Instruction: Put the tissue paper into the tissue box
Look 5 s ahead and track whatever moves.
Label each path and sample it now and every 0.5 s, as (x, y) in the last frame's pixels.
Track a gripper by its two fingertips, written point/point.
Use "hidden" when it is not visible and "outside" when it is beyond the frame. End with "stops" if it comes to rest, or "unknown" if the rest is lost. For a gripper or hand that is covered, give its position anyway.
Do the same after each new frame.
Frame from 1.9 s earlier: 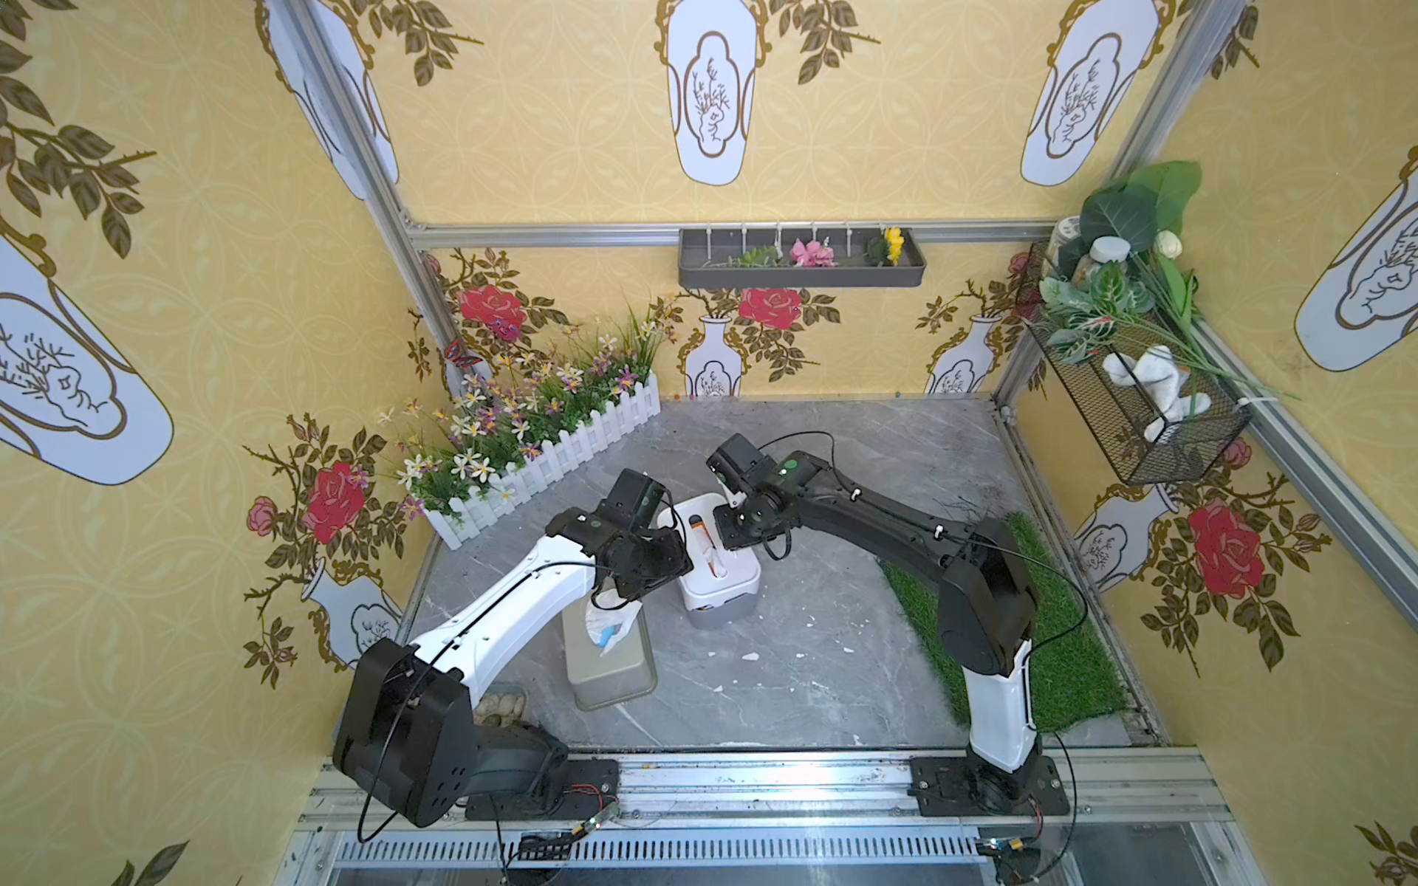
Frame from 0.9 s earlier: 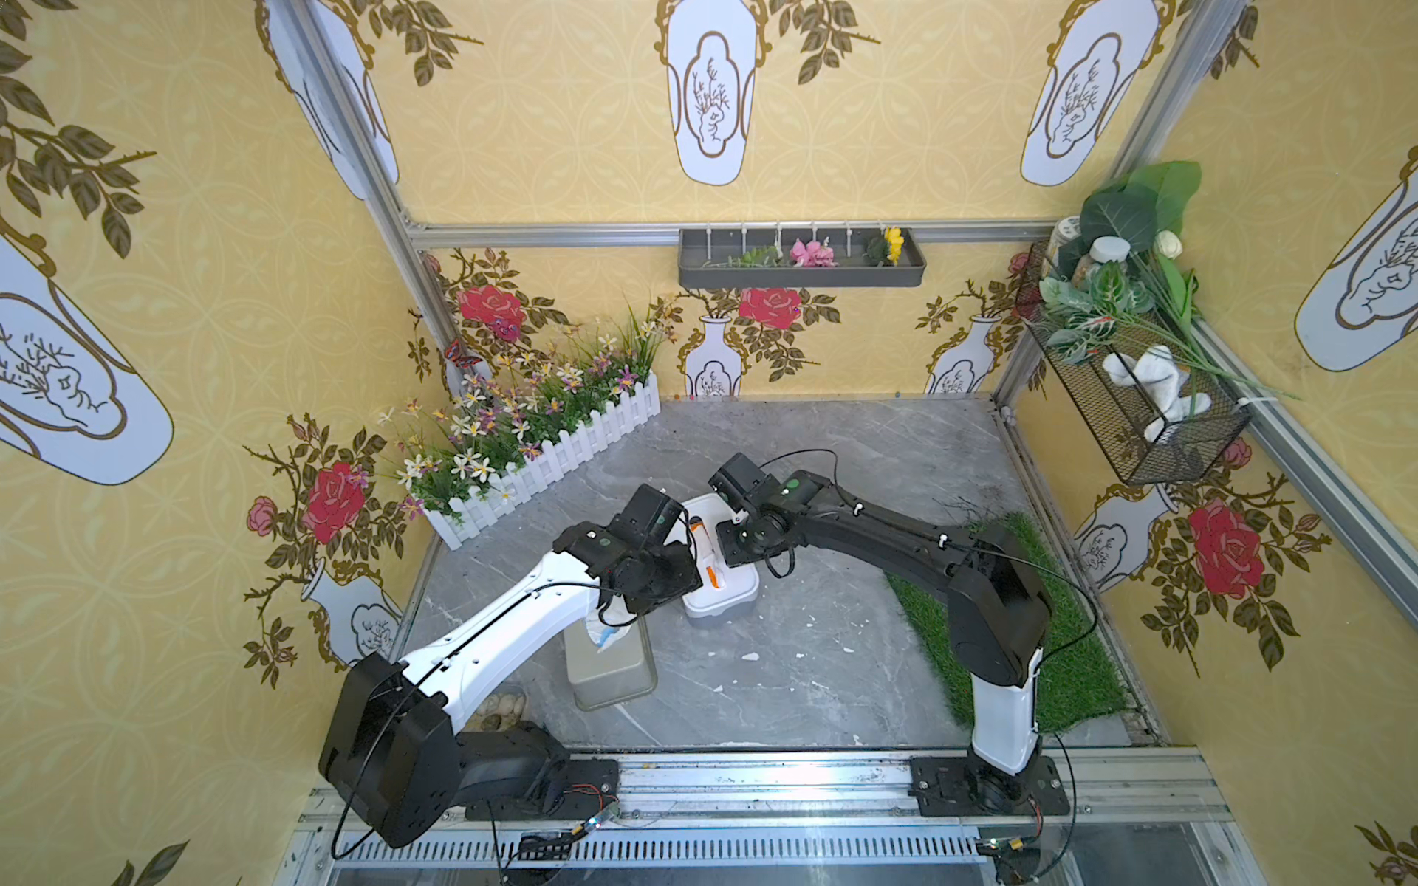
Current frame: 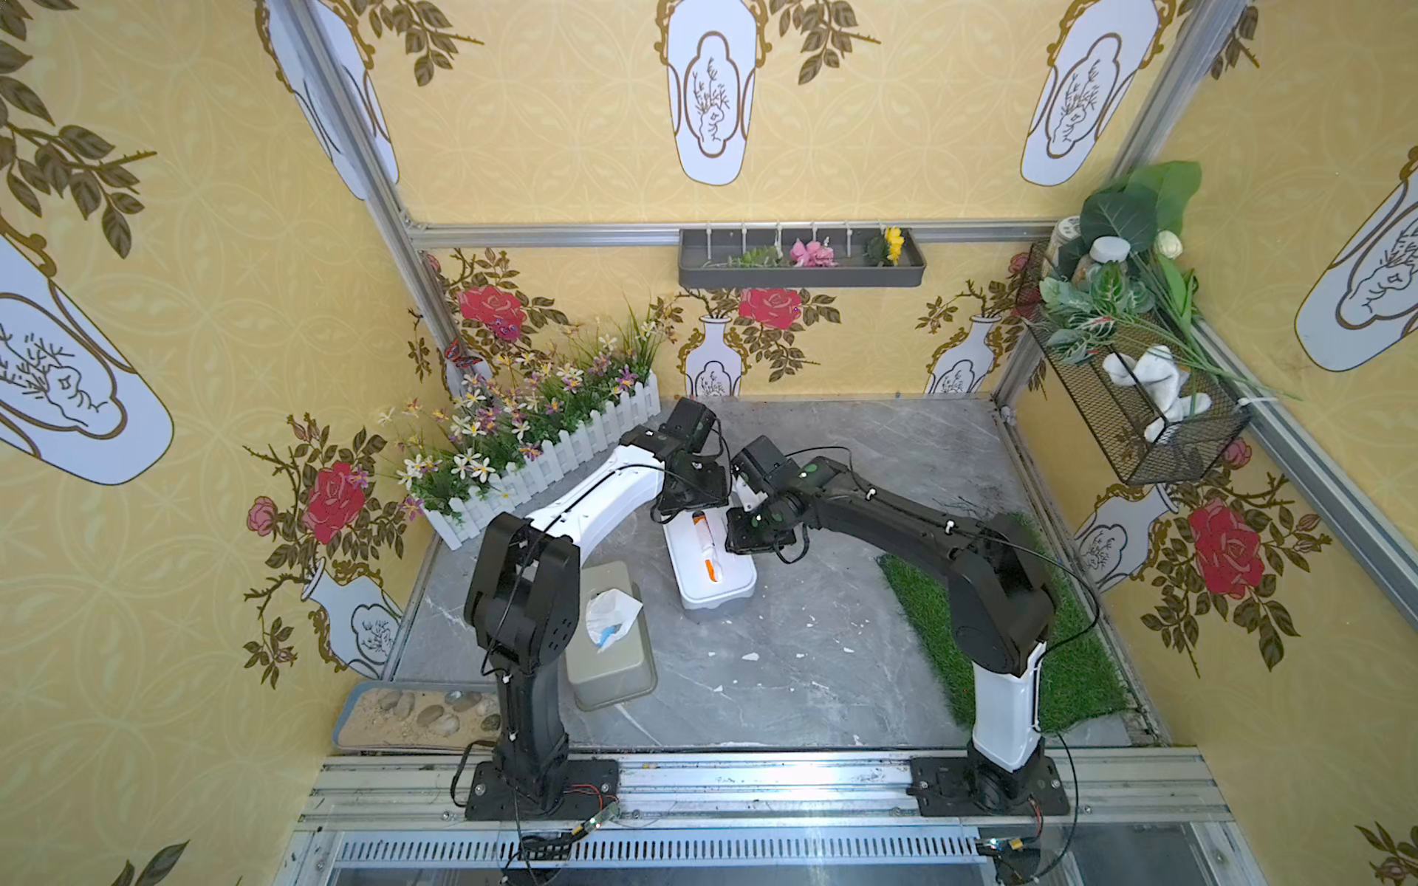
white tissue box with orange slot: (707, 556) (704, 553) (700, 549) (707, 544) (720, 549) (726, 563) (706, 574) (690, 578) (689, 578) (698, 578) (702, 578)
left gripper: (705, 512)/(687, 512) (705, 511)/(687, 511) (711, 507)/(694, 505) (718, 506)/(701, 504) (725, 515)/(708, 514) (727, 532)/(709, 532) (713, 535)/(695, 535) (684, 534)/(669, 537) (679, 543)/(665, 550) (695, 544)/(681, 553) (675, 518)/(665, 515)
right gripper: (729, 549)/(727, 536) (724, 547)/(724, 536) (718, 540)/(720, 534) (735, 538)/(737, 529) (755, 539)/(757, 530) (765, 547)/(767, 538) (748, 572)/(750, 563) (754, 583)/(756, 574) (764, 561)/(766, 552) (734, 549)/(736, 540) (706, 576)/(702, 566)

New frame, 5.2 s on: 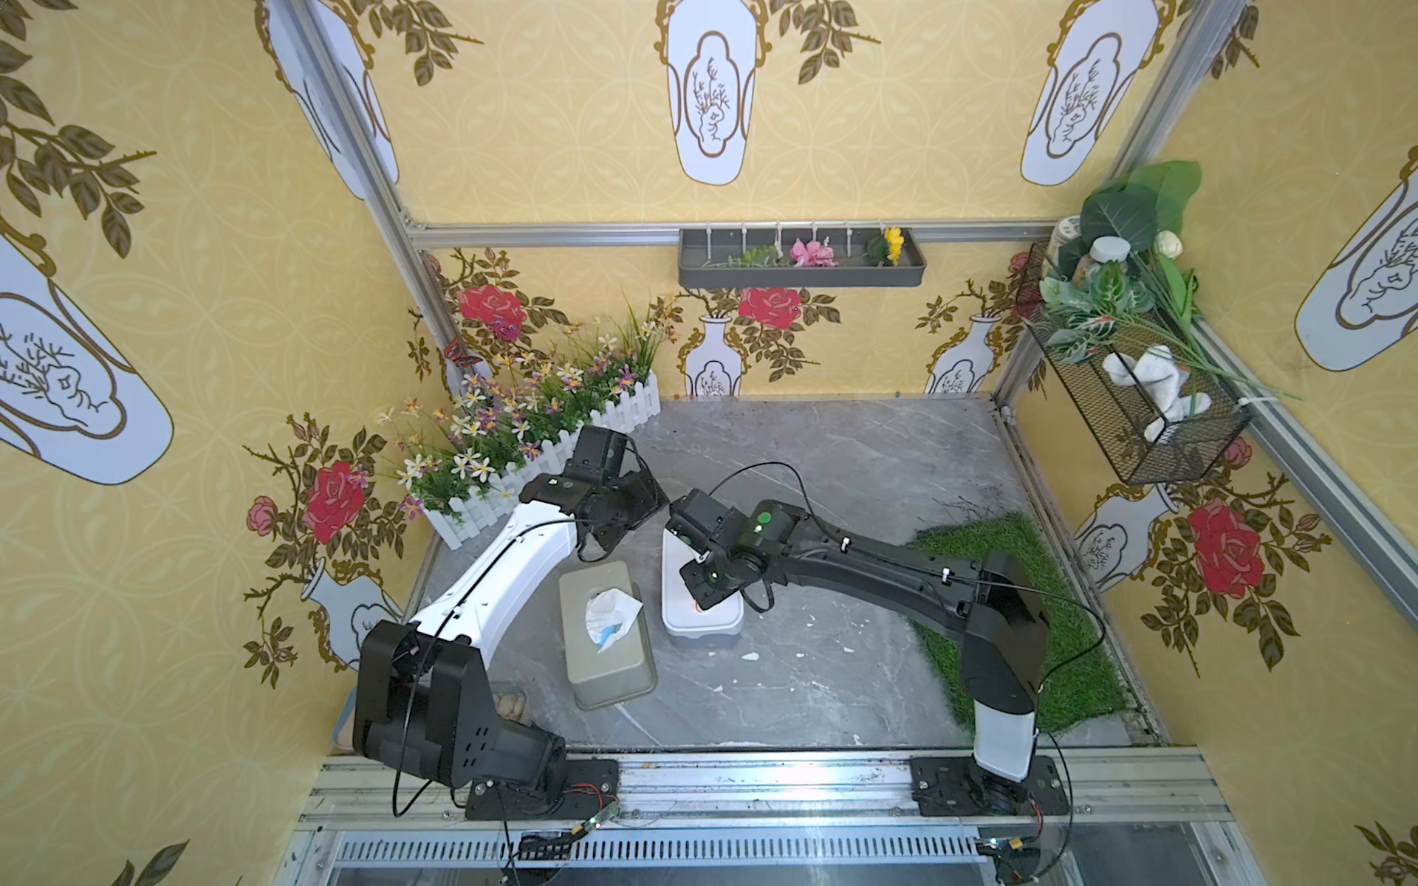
left gripper: (662, 505)/(654, 496) (660, 509)/(651, 501) (658, 517)/(650, 506) (666, 533)/(657, 524) (667, 539)/(658, 531) (655, 544)/(646, 534) (648, 546)/(639, 535) (649, 543)/(641, 532) (651, 541)/(642, 530) (655, 534)/(644, 518) (660, 526)/(647, 502)
right gripper: (700, 589)/(694, 578) (694, 594)/(687, 583) (697, 588)/(691, 577) (703, 584)/(696, 573) (693, 584)/(686, 573) (686, 588)/(679, 577) (688, 591)/(681, 579) (691, 589)/(684, 578) (693, 587)/(686, 576) (703, 577)/(697, 565) (717, 564)/(710, 550)

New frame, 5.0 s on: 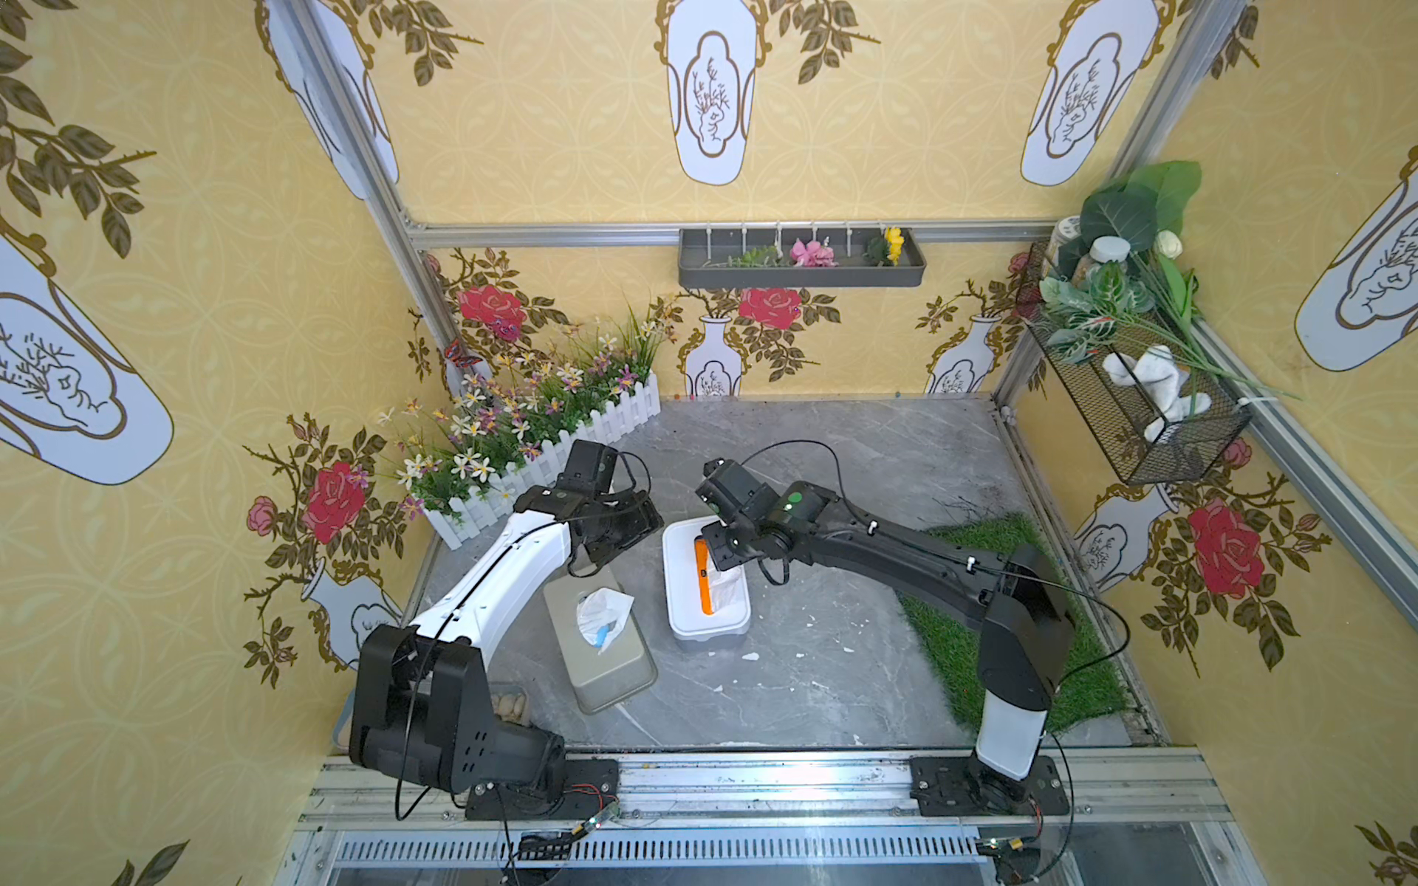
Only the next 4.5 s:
grey-green tissue box: (600, 638) (600, 638) (600, 638) (616, 639) (629, 638) stops
left gripper: (660, 525)/(647, 501) (594, 525)/(574, 496) (565, 565)/(547, 547) (581, 578)/(563, 564) (605, 556)/(582, 540) (615, 523)/(585, 501) (587, 527)/(558, 507) (579, 556)/(496, 575) (573, 545)/(489, 575) (567, 534)/(485, 569)
right gripper: (718, 563)/(711, 549) (802, 521)/(804, 490) (870, 525)/(879, 496) (893, 528)/(904, 500) (890, 526)/(901, 497) (889, 521)/(900, 492) (891, 539)/(897, 510) (882, 549)/(889, 518) (894, 577)/(900, 547) (902, 607)/(906, 578)

